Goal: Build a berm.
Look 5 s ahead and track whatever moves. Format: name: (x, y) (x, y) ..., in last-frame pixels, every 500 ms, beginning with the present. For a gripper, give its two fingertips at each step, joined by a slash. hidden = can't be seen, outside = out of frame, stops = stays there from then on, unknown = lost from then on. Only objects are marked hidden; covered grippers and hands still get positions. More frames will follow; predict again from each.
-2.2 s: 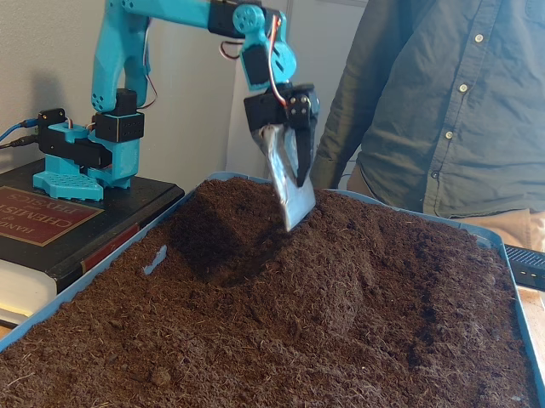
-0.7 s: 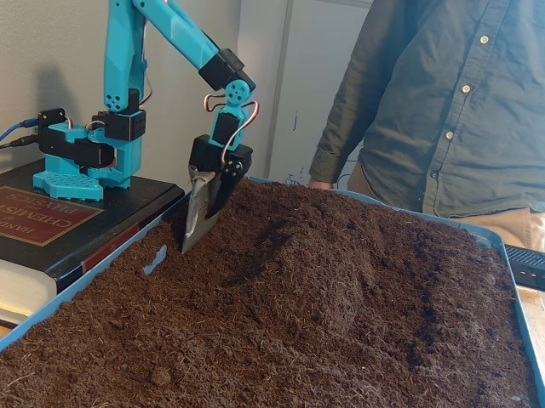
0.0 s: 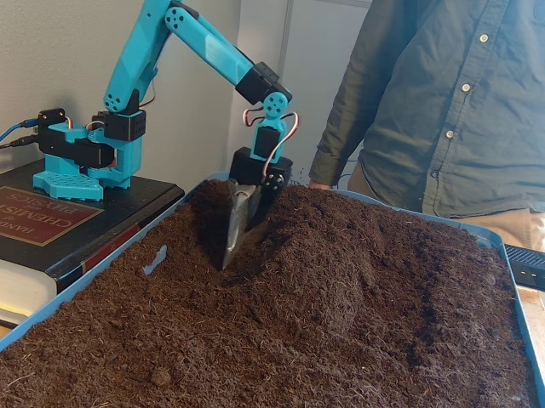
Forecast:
silver taped scraper blade: (243, 222) (275, 209) (293, 198) (309, 164) (275, 163) (253, 167) (240, 192) (255, 202) (268, 206) (282, 210) (297, 195)
black robot gripper: (247, 231)/(238, 229) (282, 219)/(272, 219) (301, 208)/(292, 209) (321, 172)/(311, 175) (284, 172)/(274, 173) (259, 175)/(250, 174) (244, 202)/(237, 201) (260, 212)/(251, 211) (275, 218)/(266, 215) (291, 223)/(280, 220) (308, 208)/(296, 207)

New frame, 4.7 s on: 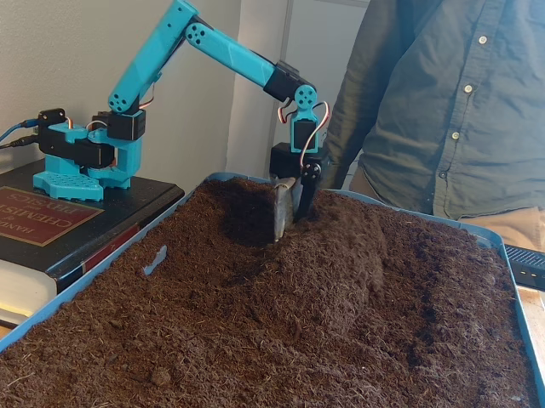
silver taped scraper blade: (286, 210) (303, 188) (324, 153) (299, 134) (308, 131) (376, 125) (388, 153) (392, 178) (393, 209) (427, 209) (414, 235)
black robot gripper: (297, 223)/(284, 221) (314, 200)/(302, 200) (336, 161)/(326, 165) (312, 143)/(302, 146) (323, 141)/(313, 143) (396, 131)/(387, 136) (400, 153)/(392, 159) (404, 181)/(395, 186) (402, 209)/(394, 215) (435, 209)/(428, 214) (424, 235)/(416, 241)

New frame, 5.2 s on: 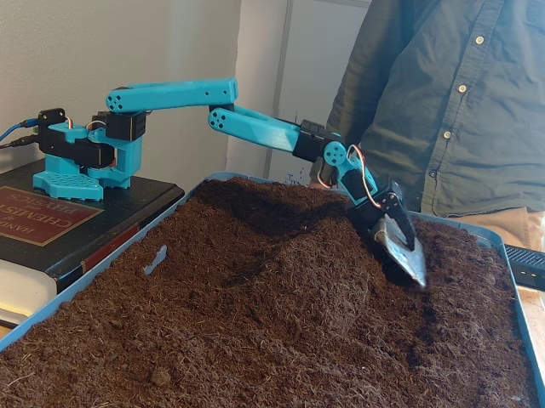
silver taped scraper blade: (400, 249) (379, 243) (364, 231) (378, 188) (440, 147) (413, 208) (386, 268) (349, 280) (376, 238) (398, 236) (417, 262)
black robot gripper: (412, 251)/(404, 256) (389, 251)/(380, 253) (372, 242)/(364, 242) (388, 196)/(379, 198) (456, 149)/(446, 154) (426, 214)/(417, 217) (397, 278)/(387, 279) (359, 292)/(349, 291) (388, 247)/(378, 249) (413, 245)/(403, 248) (436, 271)/(426, 274)

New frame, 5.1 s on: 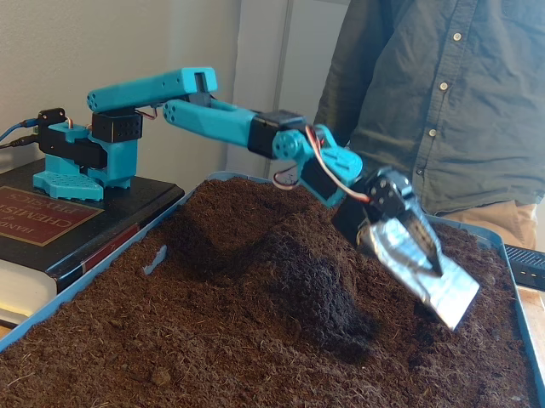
silver taped scraper blade: (421, 267) (391, 281) (362, 296) (332, 310) (331, 272) (341, 249) (296, 243) (237, 241) (227, 277) (223, 310) (241, 313)
black robot gripper: (441, 276)/(430, 279) (408, 292)/(398, 292) (376, 307)/(366, 306) (343, 323)/(334, 320) (341, 284)/(332, 281) (352, 265)/(345, 260) (300, 263)/(297, 256) (232, 263)/(233, 256) (217, 300)/(224, 291) (211, 330)/(219, 321) (230, 333)/(237, 324)

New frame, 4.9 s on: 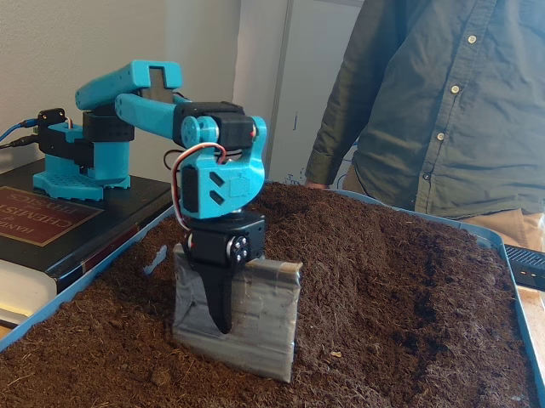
silver taped scraper blade: (237, 314) (259, 309) (285, 292) (311, 275) (331, 213) (350, 136) (323, 111) (254, 141) (193, 191) (185, 226) (203, 249)
black robot gripper: (226, 333)/(232, 325) (250, 331)/(254, 322) (278, 313)/(281, 305) (307, 296)/(307, 288) (329, 234)/(329, 227) (353, 155)/(351, 151) (332, 127)/(324, 125) (265, 156)/(254, 155) (201, 203)/(190, 201) (194, 237)/(183, 236) (213, 260)/(201, 259)

